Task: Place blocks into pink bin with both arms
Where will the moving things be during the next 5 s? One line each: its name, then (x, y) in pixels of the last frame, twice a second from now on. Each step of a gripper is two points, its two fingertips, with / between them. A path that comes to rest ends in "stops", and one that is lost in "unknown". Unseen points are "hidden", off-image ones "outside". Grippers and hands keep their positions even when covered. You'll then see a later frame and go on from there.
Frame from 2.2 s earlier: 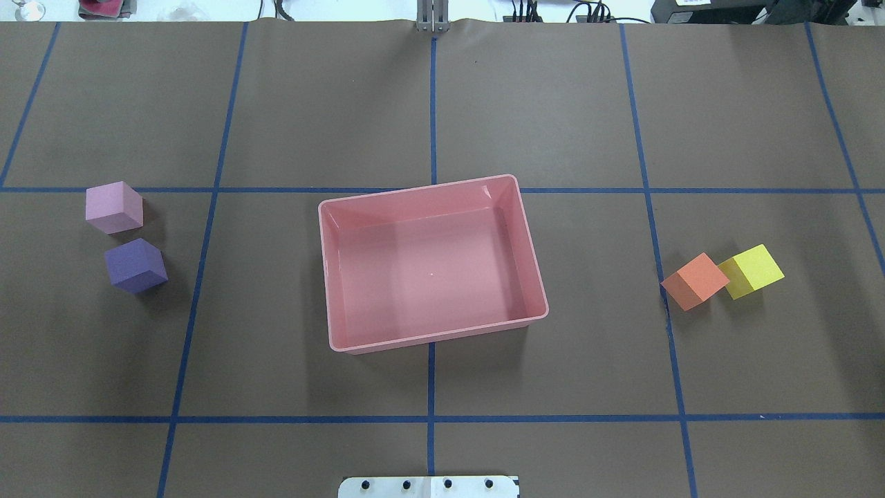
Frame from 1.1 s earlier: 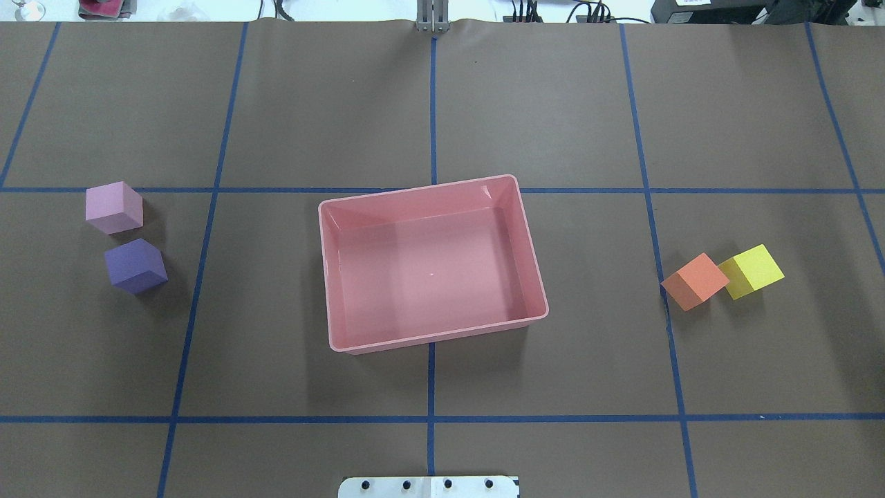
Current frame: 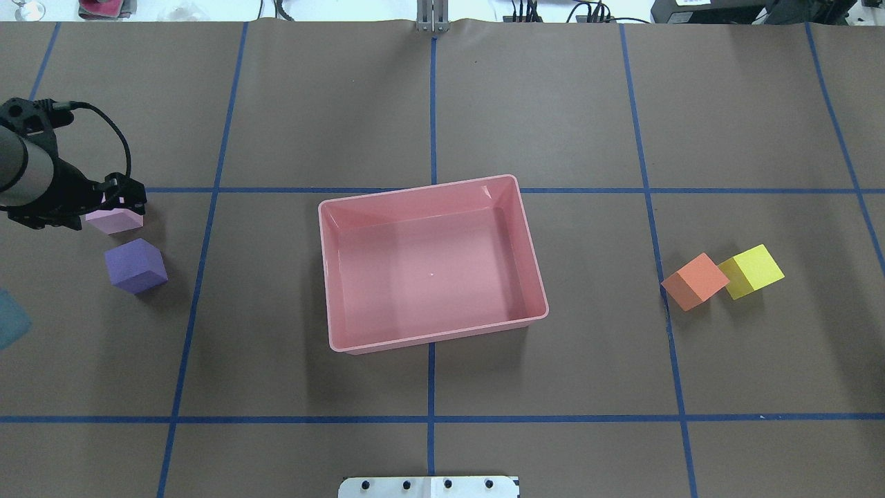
purple block: (135, 266) (135, 266) (135, 266) (135, 266) (132, 267) (128, 251) (150, 171) (312, 182) (409, 231) (447, 257) (470, 273)
robot's left gripper: (80, 223)/(139, 210) (84, 258)/(142, 244) (93, 272)/(149, 257) (98, 273)/(153, 259) (111, 272)/(148, 262) (89, 239)/(124, 226) (134, 177)/(169, 156) (294, 190)/(326, 161) (400, 240)/(428, 214) (414, 263)/(451, 230) (407, 258)/(452, 219)
robot's right gripper: outside outside outside outside outside outside outside outside outside (830, 212)/(882, 209) (768, 228)/(818, 219)

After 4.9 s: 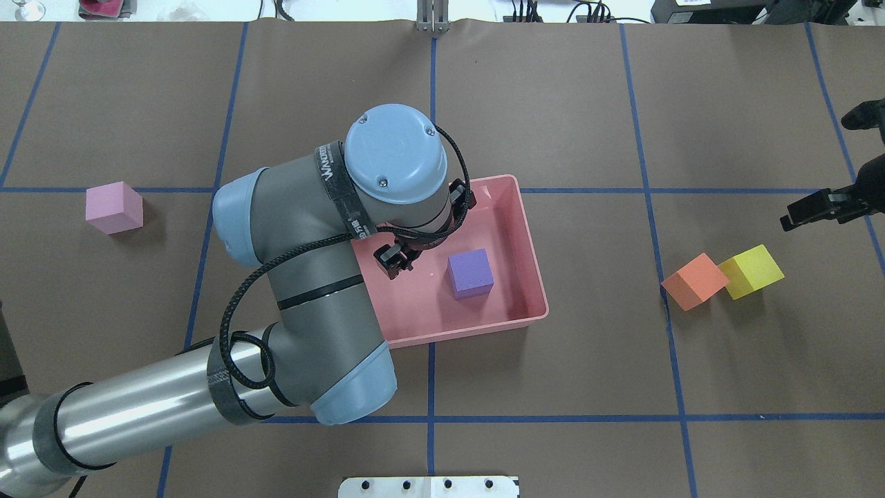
yellow block: (751, 271) (751, 271) (751, 271) (751, 271) (751, 271) (751, 269) (755, 252) (764, 205) (684, 149) (543, 178) (445, 232)
robot's left gripper: (409, 261)/(453, 222) (403, 251)/(448, 213) (402, 249)/(447, 211) (401, 249)/(447, 211) (400, 251)/(446, 212) (400, 251)/(446, 213) (398, 244)/(445, 206) (304, 209)/(365, 191) (163, 168)/(226, 164) (118, 173)/(177, 170) (91, 182)/(149, 181)
robot's right gripper: (783, 225)/(834, 218) (730, 243)/(777, 228) (729, 257)/(772, 238) (732, 260)/(773, 241) (734, 266)/(776, 247) (726, 279)/(767, 260) (734, 263)/(760, 251) (749, 209)/(776, 201) (662, 142)/(697, 143) (517, 176)/(557, 177) (417, 229)/(457, 229)

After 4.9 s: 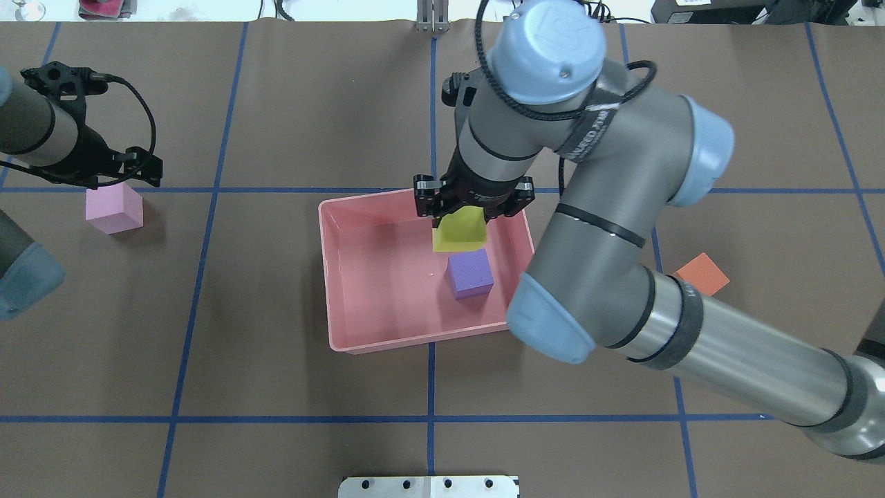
yellow block: (459, 227) (399, 249) (388, 264) (366, 271) stops
pink block: (113, 208) (113, 208) (113, 208) (113, 208) (113, 208) (113, 208) (113, 207) (116, 206) (123, 183) (193, 166) (312, 227)
robot's left gripper: (98, 182)/(156, 180) (76, 183)/(133, 182) (69, 189)/(126, 188) (66, 195)/(122, 195) (70, 199)/(124, 197) (72, 200)/(126, 198) (84, 197)/(135, 193) (98, 195)/(131, 192) (91, 178)/(127, 173) (163, 148)/(202, 136) (304, 222)/(340, 205)
robot's right gripper: (439, 220)/(480, 220) (375, 245)/(414, 244) (369, 261)/(407, 259) (356, 265)/(414, 264) (353, 263)/(412, 262) (354, 260)/(413, 259) (359, 254)/(418, 254) (387, 230)/(447, 232) (471, 209)/(530, 207) (575, 209)/(631, 193) (644, 236)/(694, 213)

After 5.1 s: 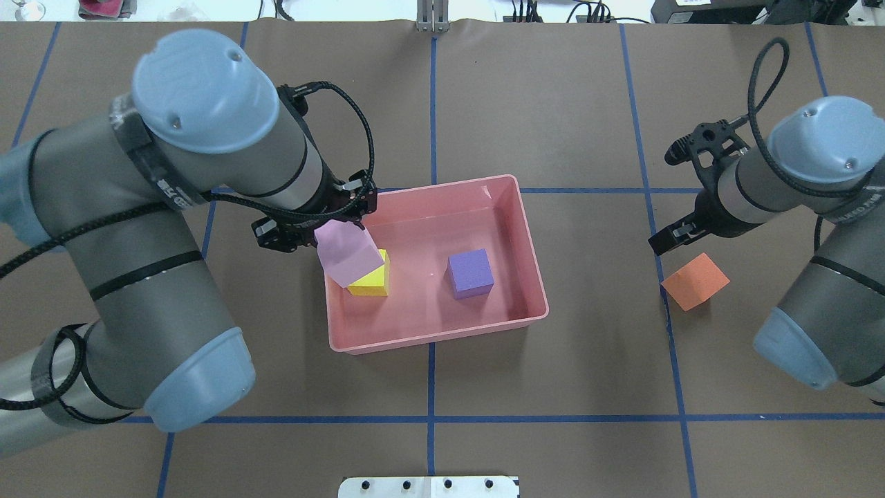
pink block: (348, 252) (396, 287) (413, 286) (428, 281) stops
orange block: (694, 281) (694, 281) (694, 281) (694, 281) (694, 281) (694, 281) (694, 281) (693, 281) (692, 282) (711, 232) (635, 184)
robot's left gripper: (323, 242)/(358, 226) (368, 279)/(402, 263) (399, 262)/(432, 247) (390, 262)/(443, 238) (389, 260)/(442, 236) (388, 258)/(442, 234) (388, 257)/(442, 234) (386, 255)/(440, 231) (385, 251)/(440, 227) (344, 210)/(402, 191) (169, 156)/(232, 153)
robot's right gripper: (658, 248)/(707, 225) (682, 270)/(729, 248) (685, 272)/(733, 250) (690, 276)/(736, 252) (687, 277)/(729, 251) (680, 279)/(721, 253) (680, 283)/(721, 258) (671, 284)/(710, 259) (674, 279)/(700, 263) (695, 229)/(723, 217) (616, 174)/(650, 170)

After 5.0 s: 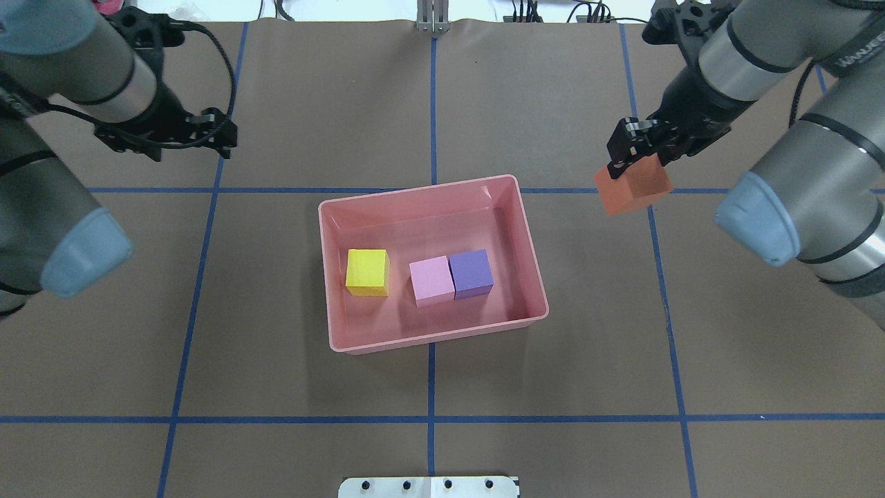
orange block: (633, 183) (541, 199) (453, 216) (412, 232) stops
robot's left gripper: (164, 155)/(227, 153) (59, 149)/(123, 153) (46, 163)/(106, 168) (26, 172)/(87, 176) (20, 169)/(81, 174) outside/(18, 161) outside outside outside outside outside
robot's right gripper: (612, 175)/(646, 170) (470, 198)/(508, 198) (435, 203)/(477, 204) (452, 200)/(510, 201) (552, 176)/(607, 179) (716, 141)/(772, 139) (877, 159)/outside outside outside outside outside

